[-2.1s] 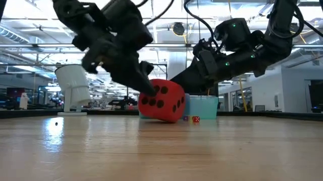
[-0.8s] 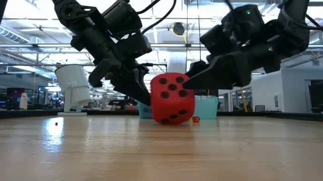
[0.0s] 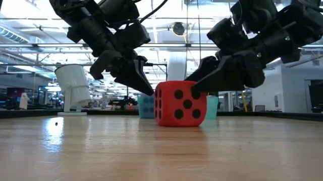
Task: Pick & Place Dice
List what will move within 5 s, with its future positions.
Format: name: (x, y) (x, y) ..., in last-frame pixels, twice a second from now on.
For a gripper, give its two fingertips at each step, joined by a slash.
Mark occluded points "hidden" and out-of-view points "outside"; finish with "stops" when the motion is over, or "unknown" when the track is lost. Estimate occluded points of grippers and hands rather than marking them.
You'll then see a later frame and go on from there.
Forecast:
large red foam die: (180, 104) (178, 104) (179, 86) (180, 68) (185, 64) (195, 82) (199, 94) (198, 97) stops
robot's left gripper: (151, 93)/(151, 93) (154, 90)/(154, 90) (155, 89)/(155, 89) (154, 72)/(154, 72) (138, 57)/(138, 57) (137, 58)/(137, 58) (137, 59)/(136, 59) (136, 59)/(136, 59) (137, 56)/(137, 56) (137, 58)/(137, 58) (144, 47)/(144, 47)
robot's right gripper: (191, 90)/(182, 85) (184, 93)/(177, 90) (186, 93)/(178, 93) (183, 75)/(177, 79) (194, 40)/(195, 44) (202, 69)/(203, 68) (202, 90)/(202, 89) (203, 92)/(203, 90) (200, 88)/(199, 86) (198, 81)/(198, 77) (193, 75)/(194, 74)

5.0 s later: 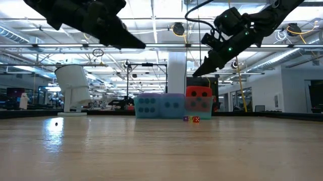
large red foam die: (198, 99) (196, 102) (195, 105) (195, 105) (195, 105) (195, 105) (195, 105) (198, 105) (202, 105) (200, 105) (199, 105)
robot's left gripper: (144, 47)/(144, 47) (146, 47)/(146, 47) (145, 48)/(145, 48) (145, 50)/(145, 50) (141, 63)/(141, 63) (119, 92)/(119, 92) (129, 105)/(129, 105) (134, 111)/(134, 111) (138, 113)/(138, 113) (135, 114)/(135, 114) (128, 106)/(128, 106)
robot's right gripper: (193, 75)/(194, 74) (193, 87)/(193, 87) (195, 97)/(195, 97) (192, 92)/(192, 92) (190, 64)/(191, 65) (211, 81)/(211, 81) (217, 96)/(217, 96) (214, 107)/(214, 107) (211, 112)/(211, 112) (210, 112)/(210, 112) (211, 110)/(211, 110)

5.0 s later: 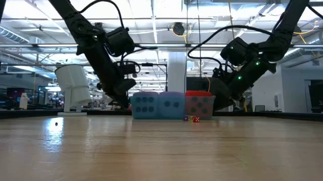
robot's left gripper: (128, 106)/(128, 106) (119, 80)/(119, 80) (105, 52)/(105, 51) (102, 54)/(102, 53) stops
robot's right gripper: (211, 110)/(211, 110) (216, 91)/(216, 91) (210, 76)/(210, 76) (204, 109)/(205, 108) (200, 122)/(203, 120) (195, 124)/(199, 122) (199, 127)/(201, 125) (198, 126)/(199, 125) (195, 121)/(196, 120) (192, 77)/(193, 78) (200, 60)/(202, 60)

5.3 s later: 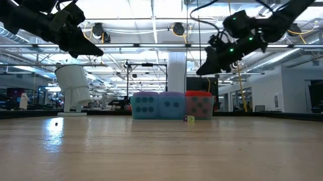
robot's right gripper: (197, 72)/(198, 73) (188, 90)/(190, 90) (186, 95)/(190, 95) (182, 81)/(186, 82) (181, 54)/(181, 54) (193, 59)/(193, 59) (204, 70)/(204, 70) (187, 80)/(187, 80) (188, 103)/(188, 103) (190, 109)/(191, 108) (192, 114)/(194, 112)

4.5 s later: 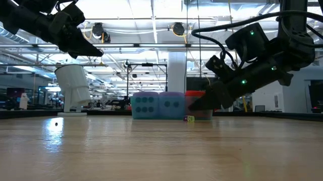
small yellow die: (191, 119) (191, 119) (191, 119) hidden (191, 119) (191, 119) hidden hidden hidden hidden (228, 36)
robot's right gripper: (190, 109)/(191, 108) (192, 114)/(194, 112) (192, 122)/(196, 119) (185, 124)/(189, 121) (191, 121)/(193, 119) (190, 122)/(192, 120) (190, 121)/(191, 120) (186, 107)/(187, 106) (194, 36)/(194, 37) (218, 35)/(217, 37) (229, 33)/(229, 34)

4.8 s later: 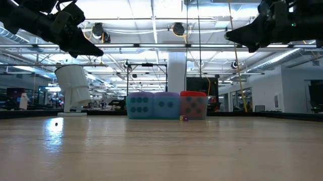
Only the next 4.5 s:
robot's right gripper: (226, 33)/(225, 35) (230, 34)/(230, 35) (222, 34)/(221, 35) (188, 52)/(189, 53) (188, 83)/(189, 82) (189, 94)/(190, 93) (187, 94)/(189, 94) (186, 95)/(188, 92) (182, 94)/(182, 89) (181, 92)/(181, 89)

